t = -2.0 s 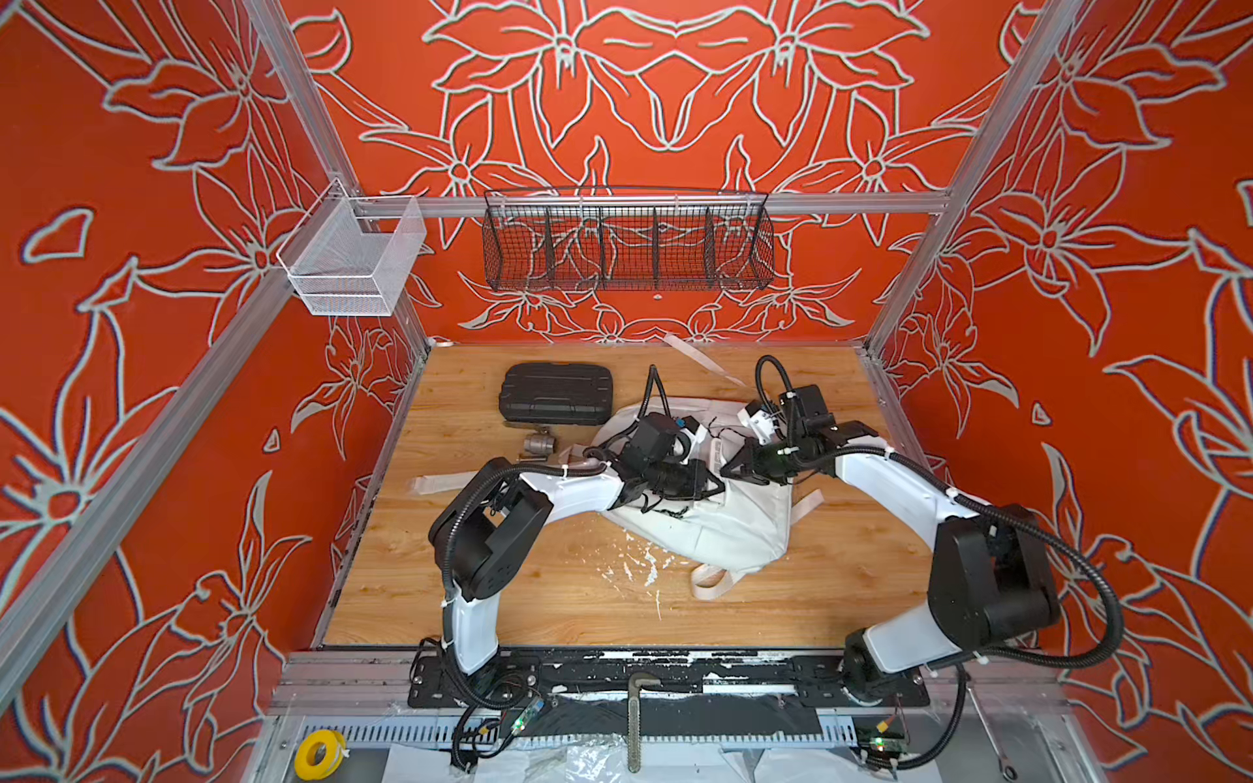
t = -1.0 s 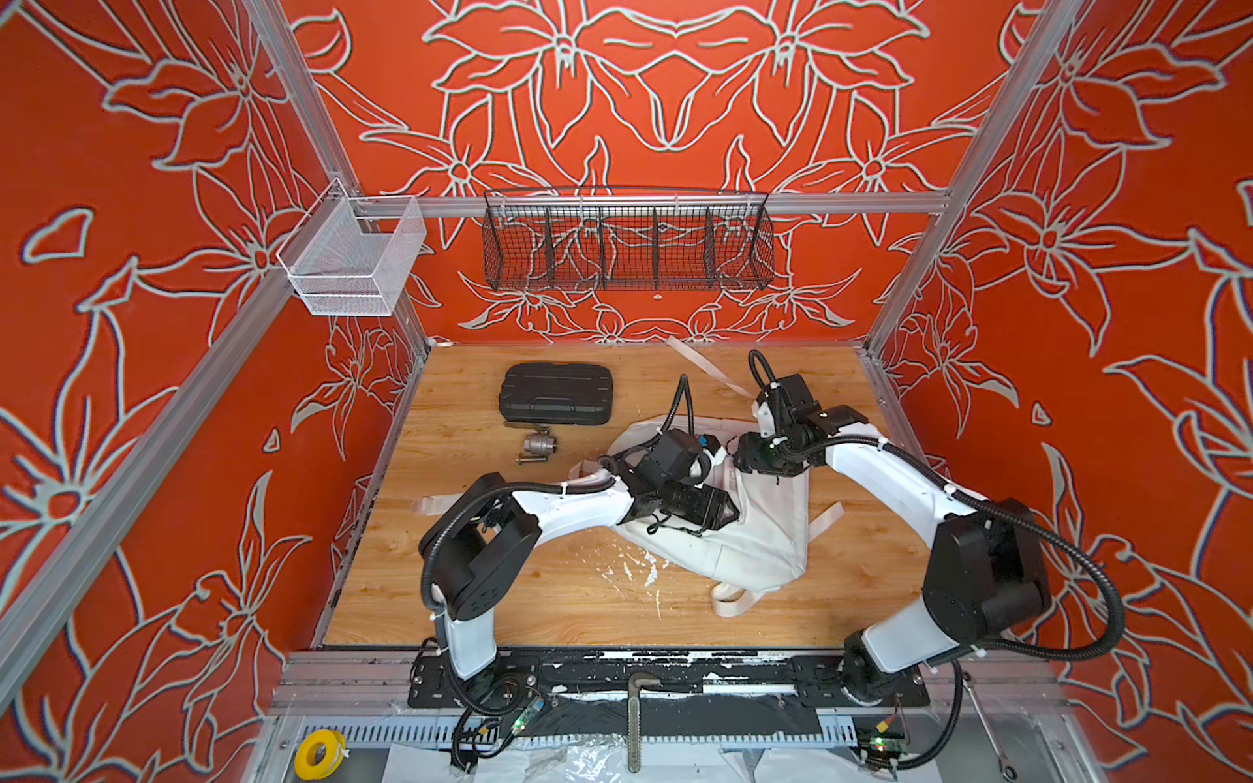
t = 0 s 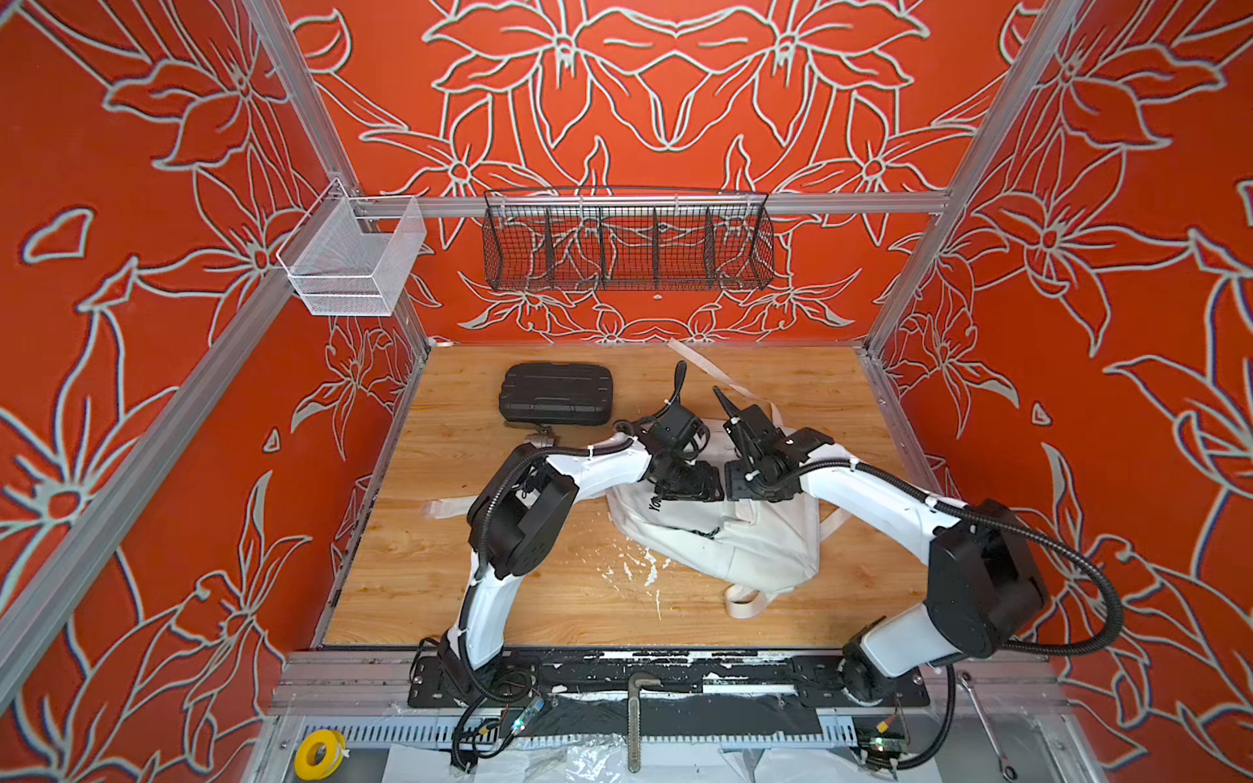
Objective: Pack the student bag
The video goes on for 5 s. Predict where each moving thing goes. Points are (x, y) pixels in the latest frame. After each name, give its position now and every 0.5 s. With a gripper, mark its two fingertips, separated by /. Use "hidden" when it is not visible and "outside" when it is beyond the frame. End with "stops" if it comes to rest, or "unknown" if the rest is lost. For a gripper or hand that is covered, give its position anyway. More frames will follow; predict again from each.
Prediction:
white backpack: (724, 505) (741, 507) (750, 509) (751, 509) (746, 506) (739, 502) (730, 498) (718, 492) (708, 487) (701, 485) (685, 482)
right gripper: (726, 491)/(734, 499) (744, 493)/(754, 501) (756, 492)/(767, 500) (755, 497)/(766, 503) (758, 497)/(770, 503) (759, 497)/(772, 504) (758, 496)/(771, 504) (748, 493)/(759, 500) (739, 489)/(749, 497) (735, 487)/(744, 495) (728, 487)/(736, 495)

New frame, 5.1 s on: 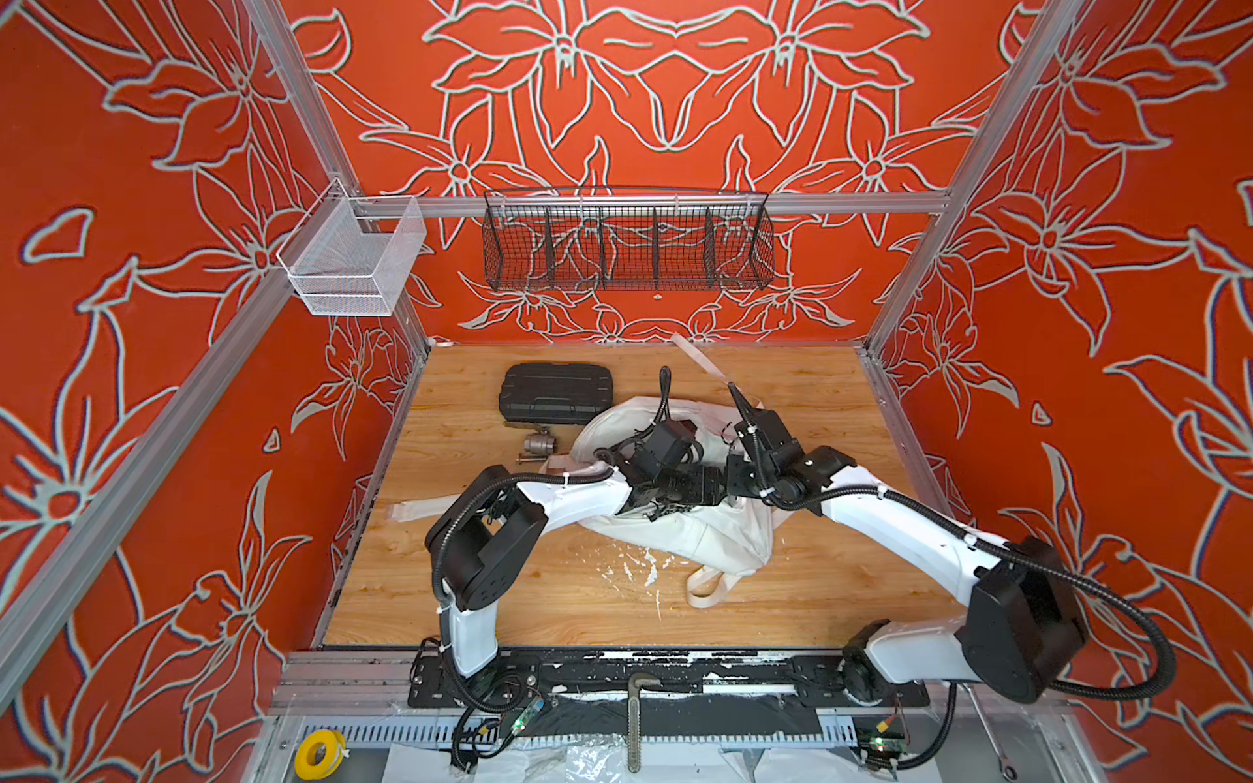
left gripper: (726, 491)/(718, 501) (720, 487)/(713, 497) (705, 478)/(697, 487) (699, 478)/(692, 486) (705, 489)/(695, 497) stops
right gripper: (726, 487)/(734, 495) (720, 484)/(728, 491) (715, 476)/(722, 484) (705, 476)/(715, 485) (701, 478)/(711, 487) (705, 470)/(713, 480) (697, 485)/(707, 495) (691, 487)/(701, 497) (704, 469)/(712, 481) (710, 478)/(718, 489) (709, 482)/(717, 491)

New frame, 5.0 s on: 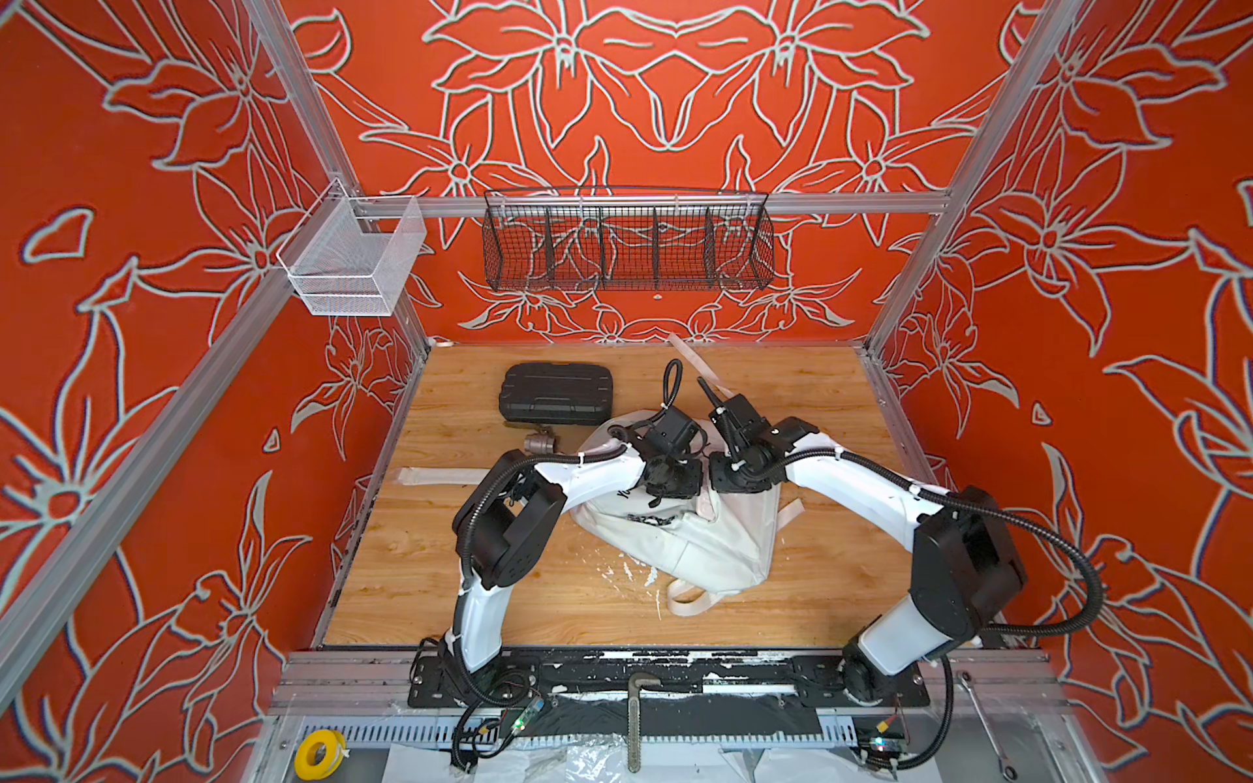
left gripper: (699, 491)/(689, 499) (699, 488)/(689, 496) (699, 483)/(689, 491) (697, 481)/(689, 487) (696, 480)/(688, 485) stops

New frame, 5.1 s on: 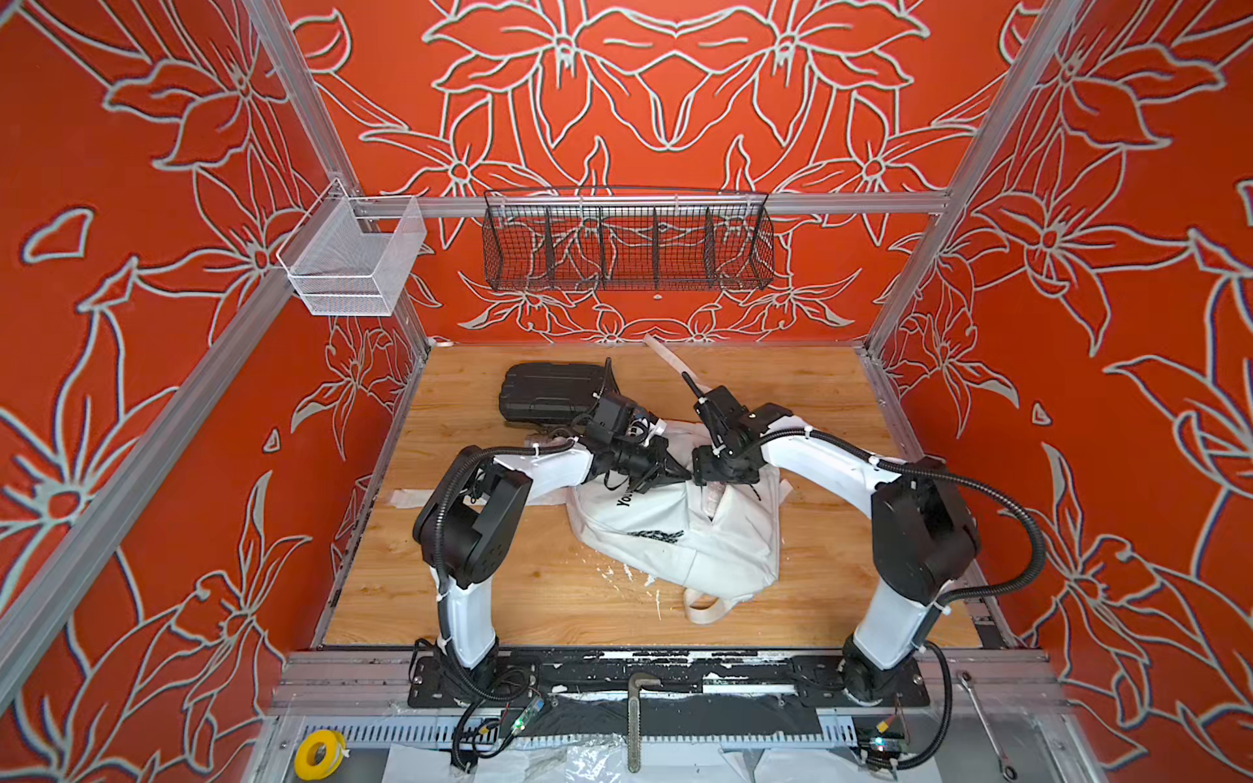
white backpack: (683, 507) (685, 505) (679, 507) (676, 505) (671, 501) stops
left gripper: (691, 474)/(683, 480) (691, 470)/(683, 476) (693, 470)/(685, 476) (692, 470)/(684, 476) (690, 470)/(682, 476) (686, 471)/(678, 477) (683, 476)/(675, 481) (679, 480)/(671, 485) (673, 471)/(665, 479) (684, 485)/(665, 495) (678, 494)/(650, 501)

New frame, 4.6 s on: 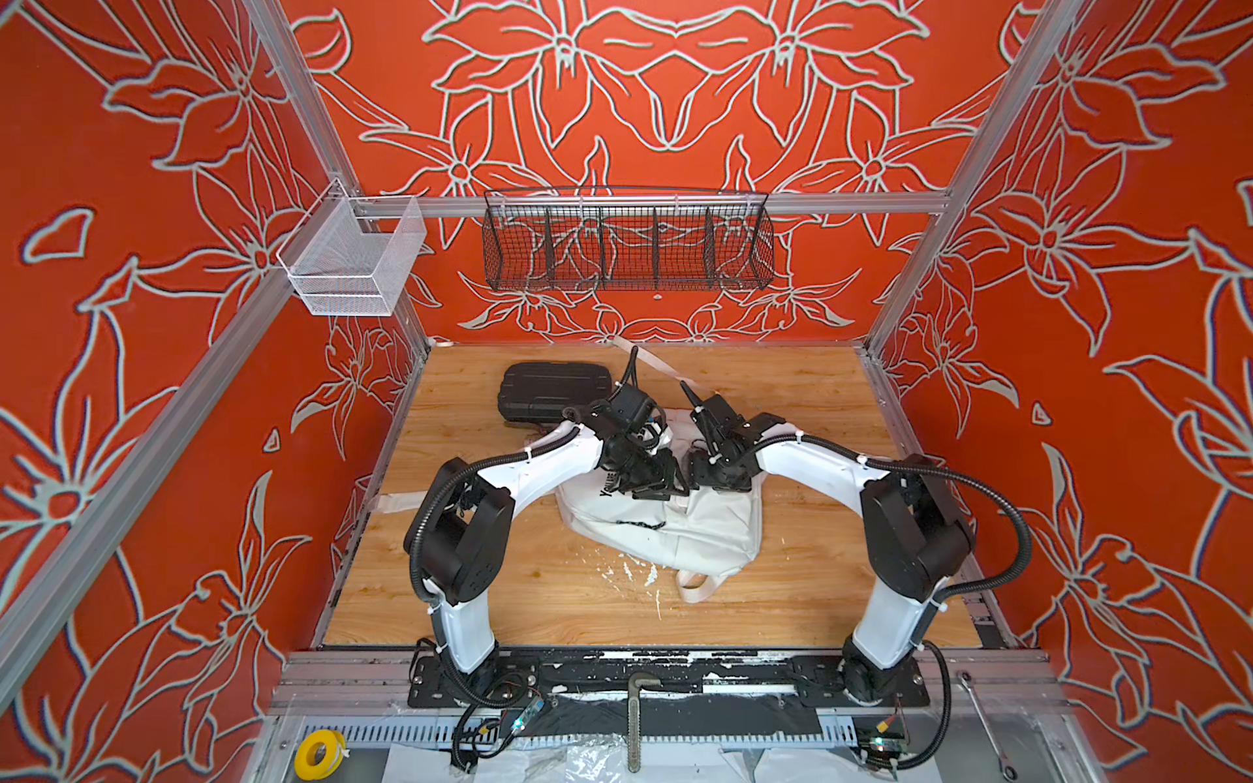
left gripper: (687, 489)/(666, 499) (675, 495)/(646, 501) (671, 500)/(643, 505) (668, 505)/(640, 509) (677, 498)/(663, 503) (685, 486)/(675, 492) (691, 471)/(680, 478) (698, 455)/(686, 463) (697, 440)/(681, 449) (695, 438)/(672, 448) (693, 440)/(670, 450)
right gripper: (687, 480)/(695, 489) (689, 480)/(697, 489) (688, 481)/(696, 490) (685, 482)/(693, 491) (685, 480)/(693, 490) (690, 478)/(698, 488) (698, 476)/(705, 486) (705, 474)/(713, 484) (704, 471)/(713, 482) (706, 470)/(721, 483) (697, 456)/(711, 468)

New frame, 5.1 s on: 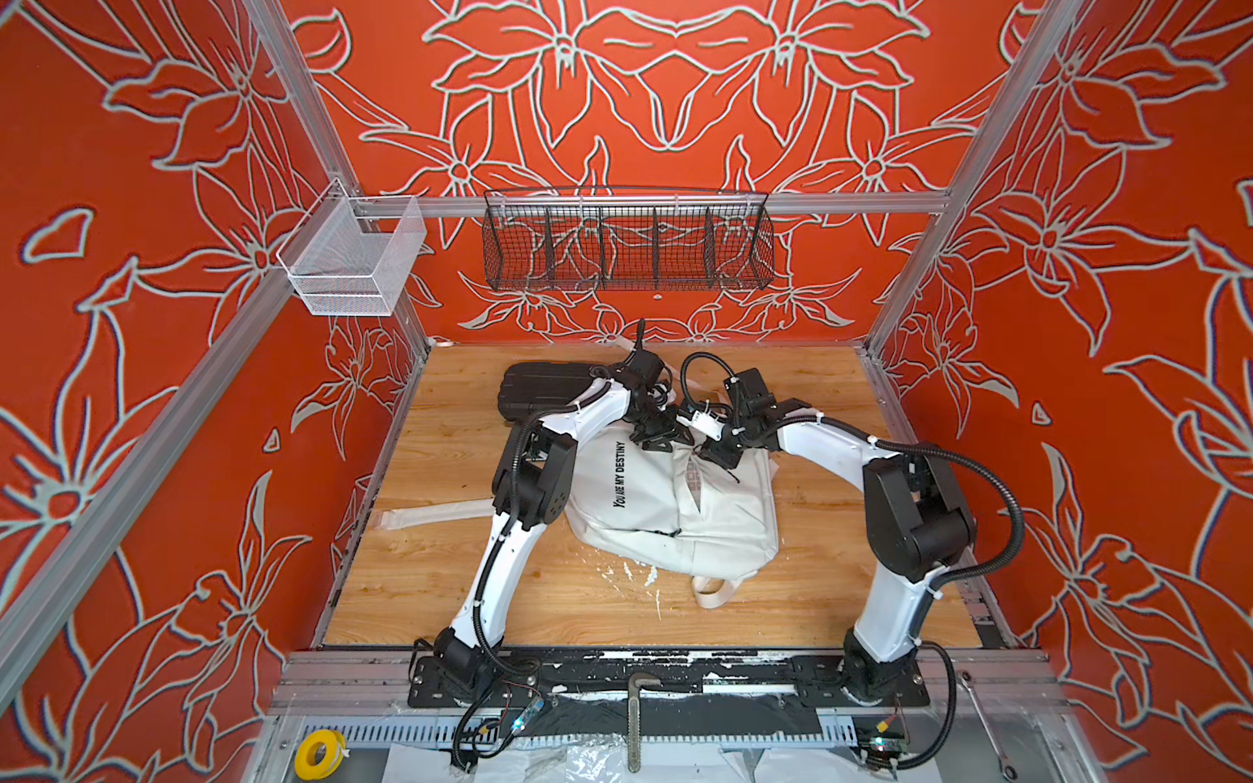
white backpack: (675, 501) (675, 501) (677, 508) (675, 514) (669, 520) (666, 523) (666, 523) (680, 506) (694, 489) (700, 503) (701, 507)
left gripper: (693, 440)/(670, 450) (687, 444)/(670, 454) (677, 446)/(660, 454) (678, 445)/(658, 453) (665, 433)/(641, 449) (624, 456)/(599, 478) (574, 493)/(552, 515) (612, 445)/(596, 461) (650, 397)/(639, 406) (656, 394)/(645, 403) (720, 472)/(707, 482)
right gripper: (695, 452)/(709, 464) (693, 456)/(707, 468) (691, 468)/(707, 479) (688, 478)/(703, 488) (680, 487)/(693, 496) (675, 493)/(687, 501) (677, 497)/(689, 503) (696, 493)/(708, 501) (715, 488)/(727, 500) (700, 487)/(712, 496) (744, 458)/(755, 470)

